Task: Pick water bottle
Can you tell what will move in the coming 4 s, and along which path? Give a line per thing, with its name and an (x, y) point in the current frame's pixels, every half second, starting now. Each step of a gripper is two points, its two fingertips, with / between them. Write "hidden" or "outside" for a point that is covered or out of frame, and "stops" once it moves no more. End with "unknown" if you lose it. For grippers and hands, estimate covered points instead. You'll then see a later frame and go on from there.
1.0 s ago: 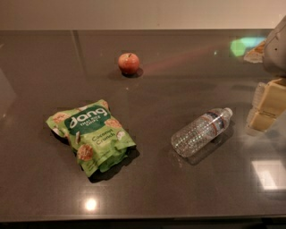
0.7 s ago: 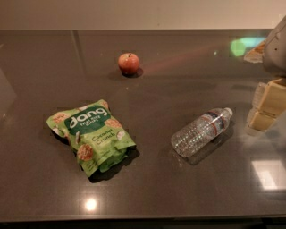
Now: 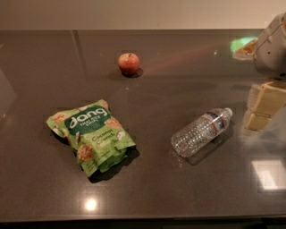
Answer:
clear plastic water bottle: (202, 132) (202, 132) (202, 132) (202, 132) (202, 132) (202, 134) (205, 124) (208, 108) (211, 86)
robot gripper: (233, 56)/(250, 133) (213, 68)/(239, 140) (198, 80)/(230, 147) (193, 89)/(228, 152) (192, 104)/(221, 152) (196, 114)/(216, 146) (200, 108)/(217, 134) (205, 94)/(221, 118) (210, 72)/(226, 97)

